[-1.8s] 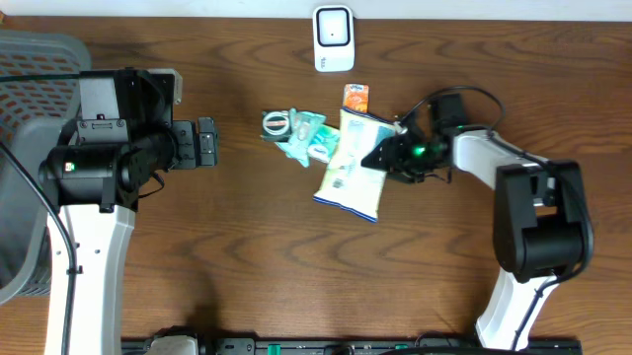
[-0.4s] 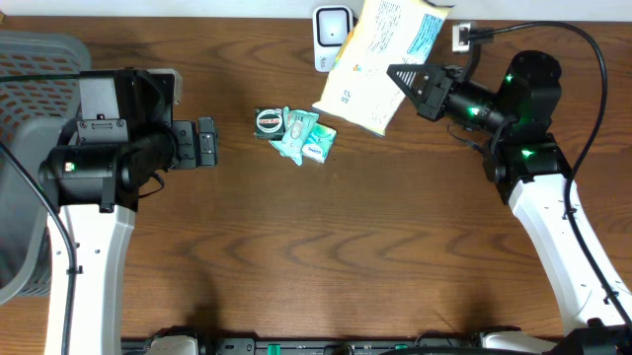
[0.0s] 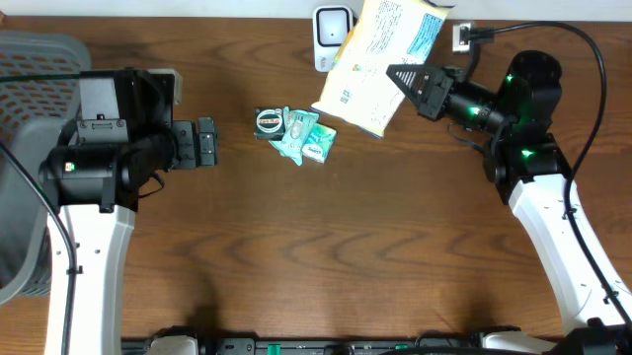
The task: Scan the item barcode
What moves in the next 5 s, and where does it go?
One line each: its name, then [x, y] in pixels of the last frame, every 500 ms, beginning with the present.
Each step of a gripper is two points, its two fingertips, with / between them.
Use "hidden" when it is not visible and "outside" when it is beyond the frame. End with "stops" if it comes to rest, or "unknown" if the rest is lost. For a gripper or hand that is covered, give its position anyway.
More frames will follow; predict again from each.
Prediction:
pale yellow snack bag: [380, 60] [375, 71] [374, 75] [402, 119] [439, 136] [460, 148] [467, 168] [467, 168] [466, 168] [467, 168] [446, 169]
right gripper: [386, 70]/[390, 75] [383, 79]/[387, 84] [382, 84]/[386, 88] [407, 131]/[411, 134] [427, 146]/[434, 148] [401, 149]/[411, 150] [346, 158]/[359, 158] [371, 157]/[386, 158] [396, 156]/[413, 158] [419, 157]/[433, 159] [415, 159]/[422, 161]

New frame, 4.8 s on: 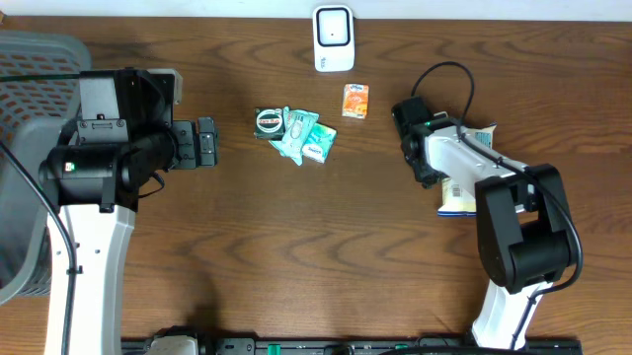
pale yellow snack bag: [467, 169] [413, 169] [359, 169] [395, 178] [393, 181] [393, 181] [393, 180] [388, 153] [365, 81] [340, 14] [328, 9]
right gripper: [431, 158]/[438, 160] [391, 160]/[396, 163] [351, 162]/[354, 166] [398, 158]/[410, 169] [405, 156]/[413, 163] [380, 175]/[399, 173] [385, 177]/[398, 174] [381, 151]/[391, 149] [367, 90]/[374, 89] [350, 33]/[356, 33] [334, 25]/[341, 25]

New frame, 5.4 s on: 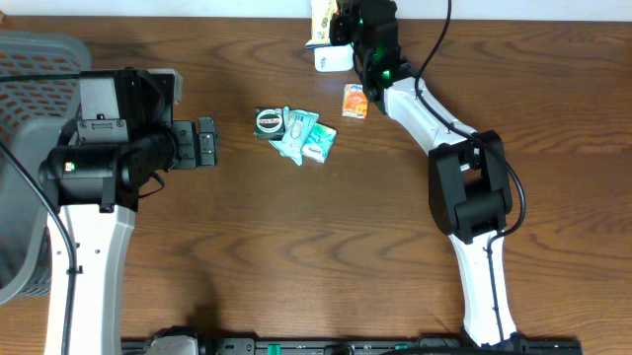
pale yellow snack bag: [331, 14] [371, 24] [506, 63] [577, 127] [587, 129] [590, 130] stops
right gripper: [334, 32]/[341, 32] [372, 39]/[379, 39] [496, 62]/[505, 62] [547, 100]/[561, 103] [505, 89]/[518, 94] [515, 106]/[534, 109] [545, 136]/[563, 141] [532, 130]/[549, 135] [441, 96]/[450, 102] [368, 84]/[377, 90] [341, 95]/[359, 95]

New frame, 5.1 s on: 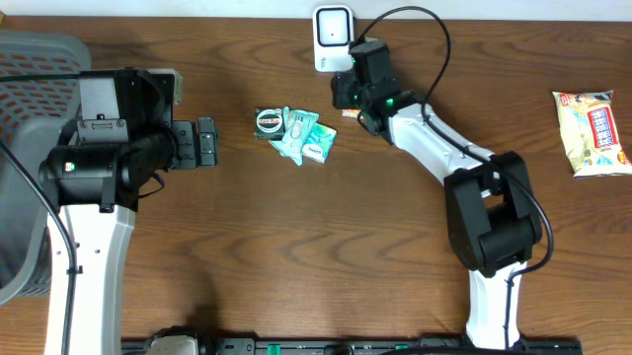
small orange tissue pack: [355, 101] hidden [375, 126] [371, 125] hidden hidden [367, 146] [350, 172] [374, 170] stops
right gripper: [336, 97]/[355, 96] [345, 114]/[366, 110] [363, 126]/[385, 123] [358, 126]/[381, 123] [358, 132]/[378, 127] [361, 135]/[376, 131] [358, 145]/[370, 144] [349, 167]/[357, 173] [385, 163]/[395, 171] [383, 158]/[394, 166] [374, 160]/[384, 167]

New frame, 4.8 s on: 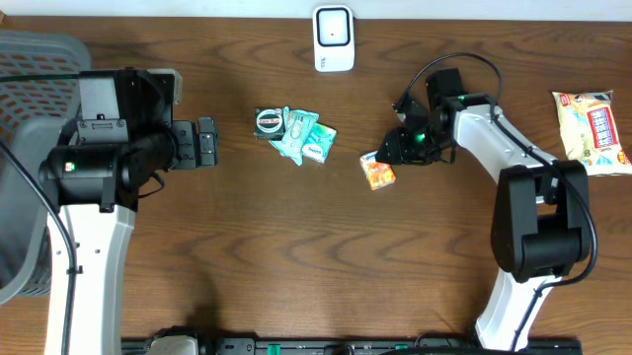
small orange tissue pack: [377, 170] [374, 171] [373, 161] [373, 143] [367, 138] [359, 141] [350, 144] [348, 155] [374, 117] hidden hidden
right gripper: [375, 156]/[386, 164] [372, 166]/[380, 171] [371, 161]/[377, 164] [371, 144]/[376, 147] [366, 139]/[370, 142] [358, 142]/[362, 145] [349, 145]/[353, 148] [346, 154]/[351, 158] [374, 120]/[381, 120] [358, 79]/[365, 77] [330, 39]/[337, 37]

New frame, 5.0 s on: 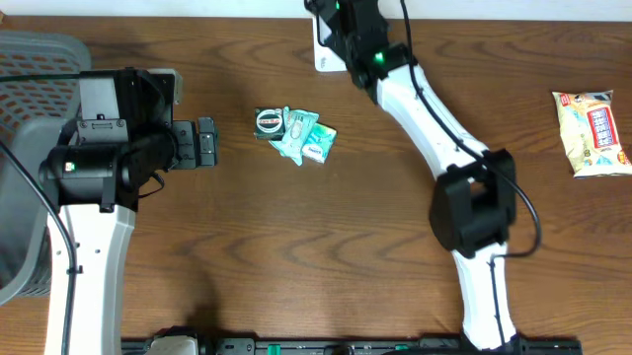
small orange tissue pack: hidden hidden hidden hidden hidden [556, 86] [552, 115] [545, 120] stops
right gripper: [330, 39]/[337, 37] [326, 34]/[333, 32] [318, 35]/[325, 34] [325, 34]/[332, 32] [460, 26]/[467, 26] [549, 79]/[558, 80] [542, 104]/[555, 107] [492, 85]/[506, 90] [405, 73]/[416, 79] [323, 117]/[337, 120] [282, 146]/[304, 141]

